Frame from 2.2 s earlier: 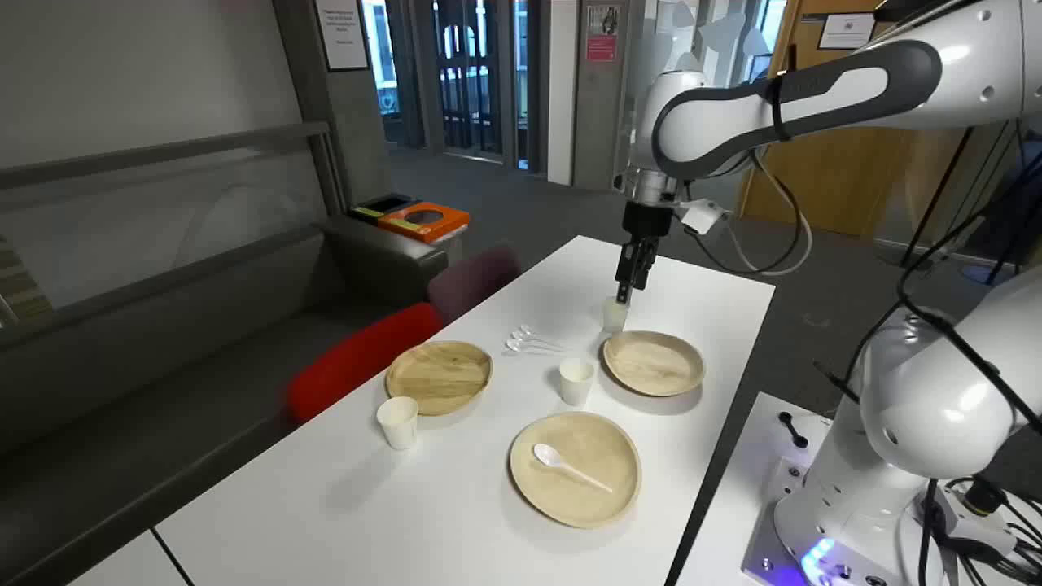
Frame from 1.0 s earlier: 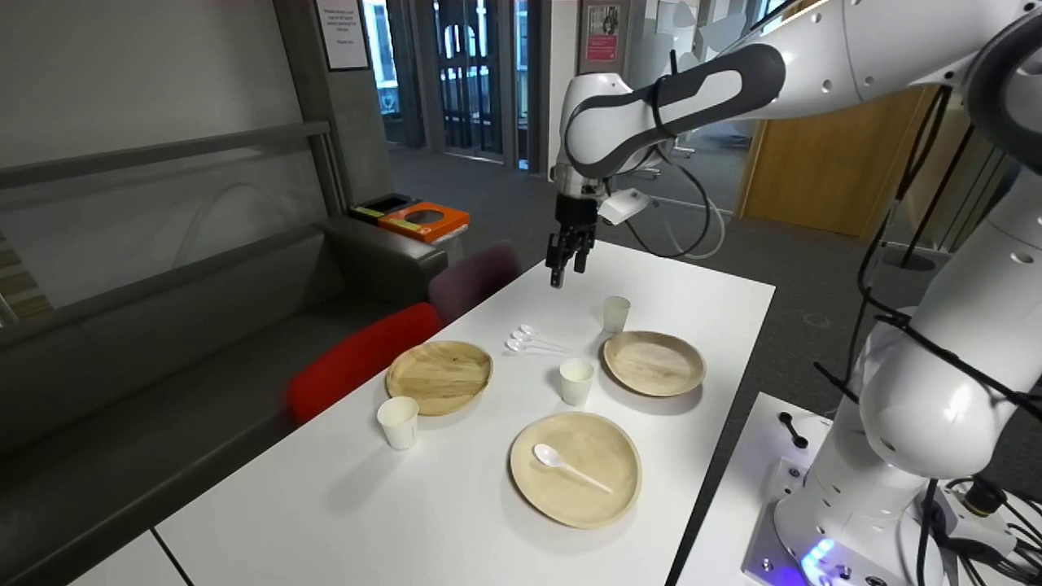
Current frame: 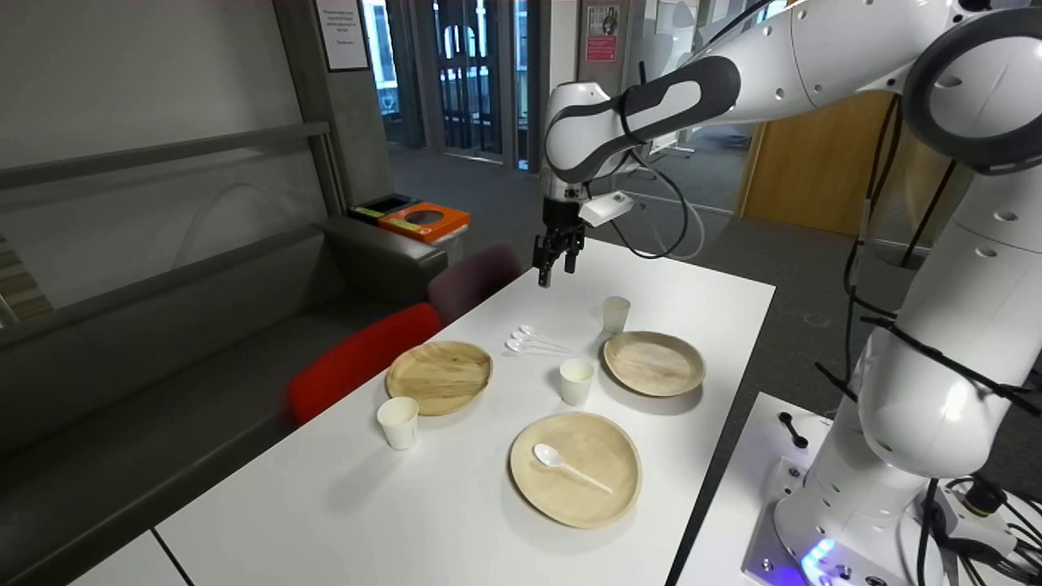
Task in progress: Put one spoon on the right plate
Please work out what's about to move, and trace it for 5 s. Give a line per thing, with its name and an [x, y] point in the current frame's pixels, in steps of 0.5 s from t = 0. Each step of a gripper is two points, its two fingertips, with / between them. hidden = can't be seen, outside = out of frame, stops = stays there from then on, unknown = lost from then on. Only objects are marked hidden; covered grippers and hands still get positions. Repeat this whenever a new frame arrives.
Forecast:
gripper: [569, 272]/[546, 286] [564, 259]/[538, 269] [562, 265]/[536, 274] [561, 262]/[535, 272] [562, 283]/[537, 297] [560, 300]/[543, 320] [555, 298]/[541, 319] [557, 304]/[542, 325] [561, 313]/[544, 331] stops

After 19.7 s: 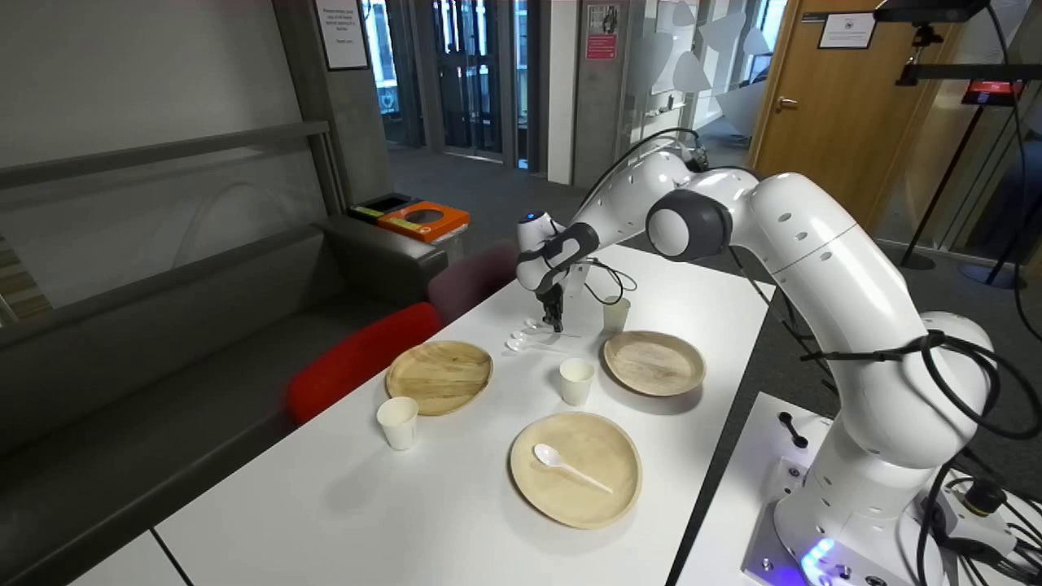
white plastic spoon: [550, 330] [549, 330] [549, 331] [549, 332] [549, 332] [549, 332] [550, 333] [550, 333] [553, 325] [556, 316] [562, 309]

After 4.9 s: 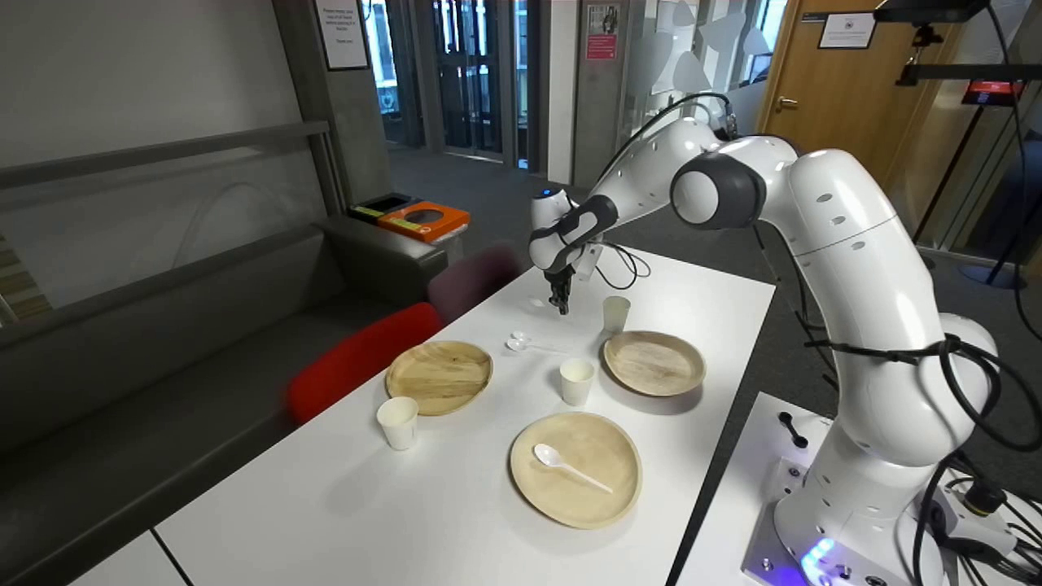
white plastic spoon: [558, 309] [571, 307] [584, 306] [597, 307] [612, 316] [625, 326] [633, 334] [636, 339] [638, 346] [645, 352] [654, 358]
gripper: [565, 312]/[565, 313] [574, 309]/[574, 310] [592, 308]/[592, 309] [608, 315]/[607, 316] [620, 325]/[619, 326] [637, 330]/[636, 331] [644, 341]/[644, 342] [646, 342]/[645, 343] [646, 343]/[645, 344] [656, 357]/[655, 358] [668, 360]/[667, 361]

